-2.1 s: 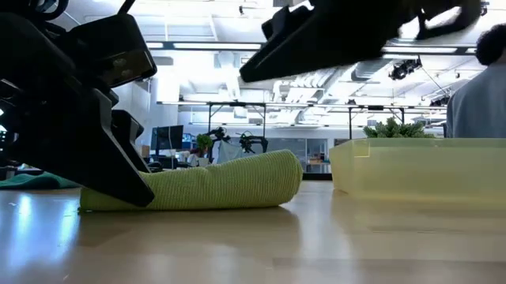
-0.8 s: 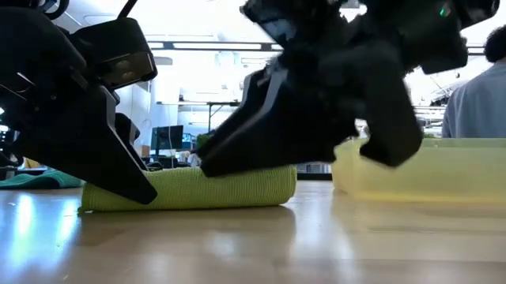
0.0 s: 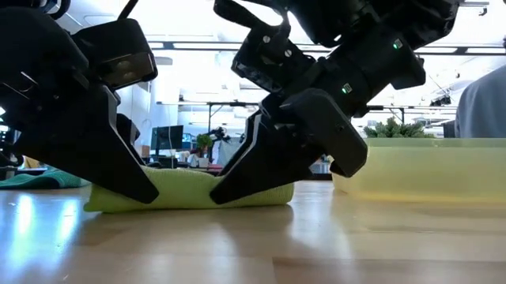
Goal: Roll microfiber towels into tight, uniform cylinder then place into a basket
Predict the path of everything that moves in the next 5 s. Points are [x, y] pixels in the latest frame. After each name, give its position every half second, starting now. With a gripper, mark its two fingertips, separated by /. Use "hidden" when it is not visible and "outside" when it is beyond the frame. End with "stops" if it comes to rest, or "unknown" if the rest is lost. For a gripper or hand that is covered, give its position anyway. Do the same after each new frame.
rolled yellow-green towel: [190, 187] [213, 185] [316, 136] [402, 136] [440, 184] [443, 186] stops
teal microfiber towel: [62, 176] [62, 176] [62, 176] [62, 176] [62, 176] [62, 176] [62, 177] [62, 177] [95, 181] [133, 182] [157, 184]
robot's left gripper: [148, 194]/[141, 194] [117, 129]/[106, 116] [118, 93]/[109, 76] [122, 99]/[115, 86] [136, 105]/[133, 94] [146, 119]/[147, 113] [88, 143]/[93, 150] [49, 155]/[57, 163] [97, 173]/[110, 172] [145, 180]/[160, 174] [230, 165]/[244, 158]
robot's right gripper: [216, 202]/[216, 193] [240, 204]/[240, 204] [304, 95]/[304, 95] [402, 132]/[402, 132] [434, 172]/[434, 172] [449, 150]/[429, 150] [397, 44]/[381, 57] [396, 33]/[378, 49] stops

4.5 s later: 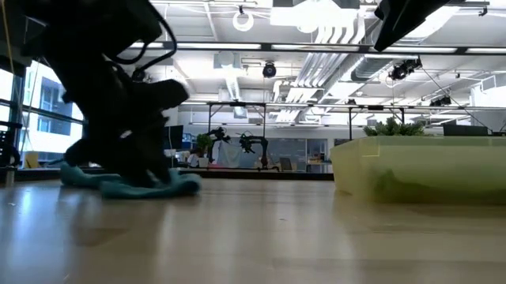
teal microfiber towel: [133, 182] [157, 184] [181, 185] [206, 187] [206, 187] [206, 187] [210, 177] [215, 168] [219, 158] [221, 122] [231, 116]
robot's left gripper: [145, 180]/[160, 174] [230, 165]/[244, 158] [216, 140]/[209, 131] [148, 167]/[129, 171] [63, 167]/[31, 176] [1, 84]/outside [12, 68]/outside [12, 68]/outside [67, 58]/[45, 49] [193, 18]/[192, 15] [219, 53]/[217, 49]
robot's right gripper: [396, 32]/[378, 48] [396, 32]/[378, 48] [394, 29]/[373, 43] outside/[341, 11] [285, 65]/[287, 81] [206, 130]/[217, 143] [200, 198]/[206, 191] [197, 207]/[199, 205] [225, 105]/[225, 105] [249, 6]/[249, 6] outside

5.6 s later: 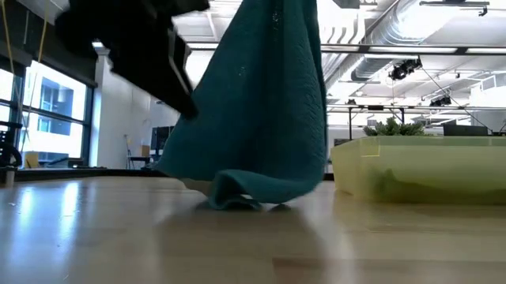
teal microfiber towel: [255, 106] [229, 95] [203, 83] [207, 86] [209, 85] [200, 89] [199, 108] [197, 127] [200, 120] [207, 97] [205, 92]
robot's left gripper: [201, 96]/[196, 96] [194, 107]/[193, 108] [155, 21]/[155, 21] outside [152, 6]/[152, 6] [154, 14]/[154, 14] [137, 64]/[137, 64] [94, 114]/[94, 114] [151, 38]/[151, 38] [158, 16]/[158, 16] [156, 24]/[156, 24]
robot's right gripper: outside outside outside outside [279, 5]/[279, 5] [270, 19]/[270, 19] [263, 65]/[263, 65] [257, 88]/[257, 88] [260, 39]/[260, 39] [256, 25]/[256, 25] [261, 30]/[261, 30]

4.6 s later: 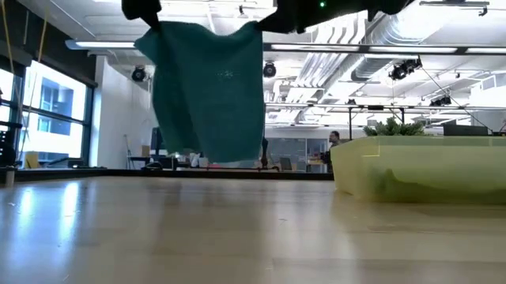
teal microfiber towel: [209, 92] [204, 92] [201, 128] [179, 150] [155, 164] [166, 170] [172, 175] [175, 178] [175, 181] [172, 183] [170, 185]
robot's left gripper: [157, 17]/[157, 17] [156, 26]/[156, 26] [134, 77]/[134, 77] [71, 95]/[71, 95] outside [97, 121]/[97, 121] [133, 142]/[133, 142] [133, 151]/[133, 151] [142, 153]/[142, 153] [141, 156]/[141, 156] [121, 143]/[115, 150]
robot's right gripper: [257, 25]/[257, 25] [263, 27]/[263, 27] [265, 66]/[265, 66] [297, 108]/[297, 108] [295, 116]/[295, 116] [285, 130]/[285, 130] [286, 143]/[286, 143] [285, 152]/[285, 152] [283, 151]/[286, 150] [259, 164]/[262, 163] [255, 190]/[258, 187]

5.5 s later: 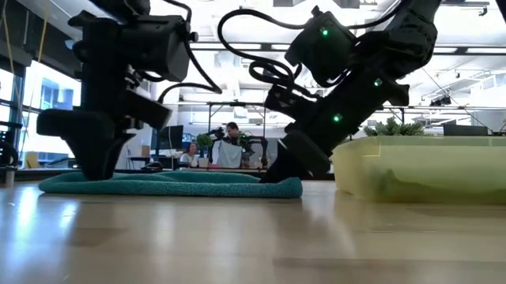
teal microfiber towel: [169, 185] [158, 186] [161, 188] [160, 189] [155, 190] [150, 191] [145, 192] [141, 192] [143, 192] [148, 193] [156, 195]
robot's left gripper: [101, 169]/[92, 175] [87, 174]/[78, 170] [123, 146]/[111, 146] [81, 175]/[68, 179] [82, 170]/[70, 168] [119, 136]/[100, 129] [116, 177]/[98, 180] [104, 177]/[85, 181] [100, 160]/[80, 158] [110, 149]/[85, 149] [109, 166]/[89, 159]
robot's right gripper: [259, 193]/[261, 189] [243, 162]/[246, 158] [253, 152]/[259, 151] [264, 189]/[269, 186] [239, 156]/[242, 152] [215, 135]/[220, 137] [196, 171]/[203, 174] [207, 207]/[213, 207] [209, 190]/[212, 187] [191, 172]/[194, 173] [219, 215]/[218, 210]

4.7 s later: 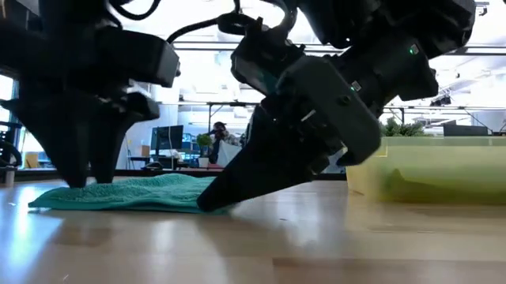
teal microfiber towel: [146, 194] [162, 196] [162, 196] [162, 196] [158, 196] [146, 196] [135, 187] [121, 174] [99, 173] [92, 191] [80, 204]
robot's left gripper: [103, 165]/[79, 166] [103, 149]/[79, 140] [110, 137]/[66, 143] [106, 173]/[62, 188] [99, 178]/[60, 192] [67, 188]/[64, 189] [27, 185]/[22, 186] [26, 154]/[23, 154] [14, 144]/[12, 143] outside outside
robot's right gripper: [197, 203]/[200, 202] [248, 199]/[243, 195] [262, 189]/[248, 176] [275, 200]/[243, 172] [266, 229]/[239, 200] [257, 214]/[255, 212] [223, 159]/[223, 159] [214, 157]/[214, 157] [210, 156]/[209, 157] [226, 142]/[198, 132] [202, 218]/[177, 192]

